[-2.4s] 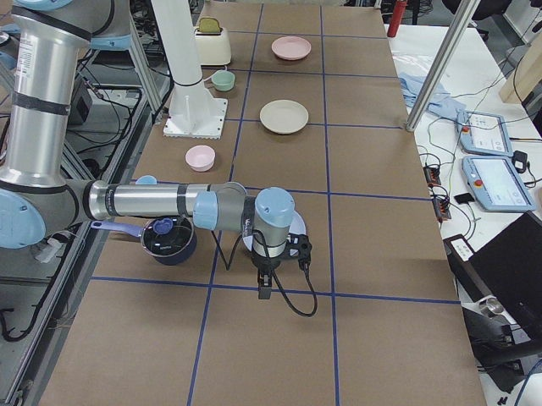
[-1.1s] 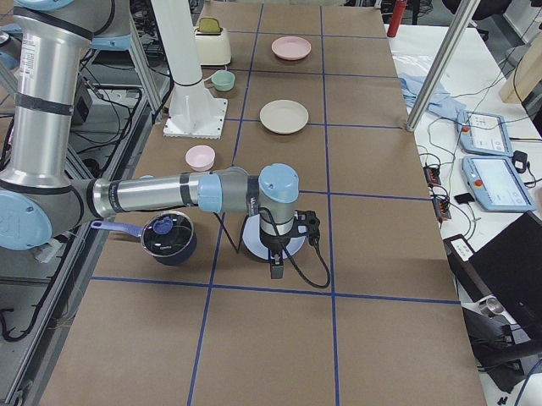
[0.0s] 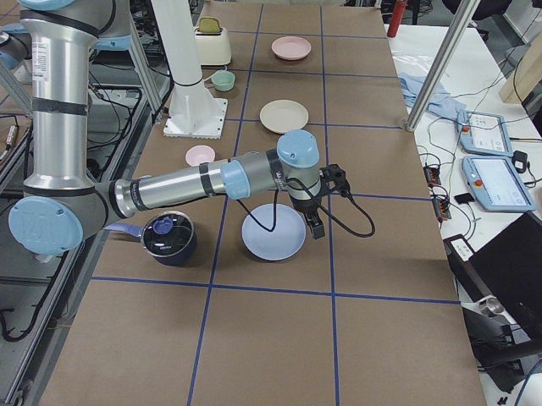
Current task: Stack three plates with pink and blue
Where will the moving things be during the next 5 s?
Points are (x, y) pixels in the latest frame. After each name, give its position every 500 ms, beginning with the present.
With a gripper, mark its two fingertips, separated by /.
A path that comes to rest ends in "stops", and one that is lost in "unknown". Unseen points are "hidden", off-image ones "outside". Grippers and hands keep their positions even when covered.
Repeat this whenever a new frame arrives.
pink plate: (291, 47) (291, 47) (291, 47) (291, 47) (291, 47) (291, 48) (290, 51) (294, 55) (294, 70) (289, 100) (286, 110)
robot's left gripper: outside outside (305, 11)/(300, 17) (300, 25)/(295, 31) (296, 36)/(293, 41) (293, 42)/(293, 43) (293, 42)/(293, 42) (300, 38)/(300, 39) (299, 62)/(299, 62) (290, 92)/(290, 93) (287, 97)/(288, 99)
robot's right gripper: (306, 209)/(318, 234) (308, 200)/(319, 225) stops

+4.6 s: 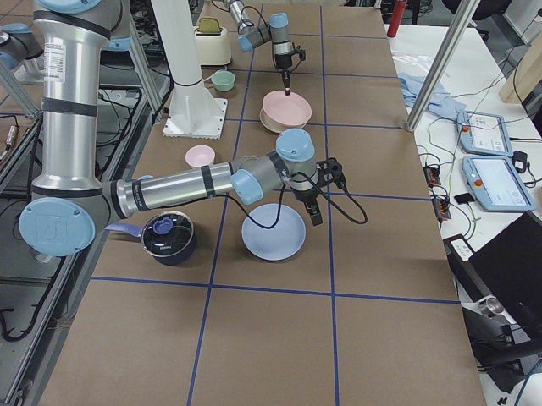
blue plate: (274, 232) (274, 232) (274, 232) (274, 232) (274, 232) (274, 232) (274, 229) (281, 206) (303, 143) (302, 114) (295, 109)
robot's left gripper: (288, 96)/(288, 96) (287, 95)/(288, 98) (298, 68)/(294, 74) (318, 26)/(310, 34) (322, 10)/(313, 19) stops
robot's right gripper: (308, 198)/(317, 222) (308, 199)/(317, 222) (306, 198)/(312, 222) (292, 207)/(295, 230) (280, 239)/(284, 261) (275, 252)/(278, 268) (276, 257)/(276, 259) (290, 227)/(290, 229) (307, 167)/(307, 168) (302, 119)/(302, 120) (287, 112)/(287, 113)

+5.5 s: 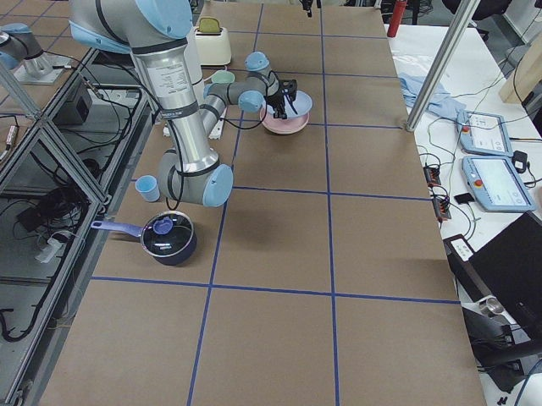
blue plate: (288, 104) (286, 111) (285, 115) stops
robot's left gripper: (319, 10)/(310, 18) (319, 10)/(310, 18) (318, 7)/(310, 16) outside/(310, 5) outside outside outside outside stops
robot's right gripper: (285, 120)/(285, 121) (283, 119)/(282, 127) (302, 115)/(303, 130) (320, 148)/(329, 166) (299, 213)/(308, 237) (280, 244)/(286, 271) (277, 248)/(284, 275) (277, 250)/(283, 278) (278, 250)/(285, 277) stops

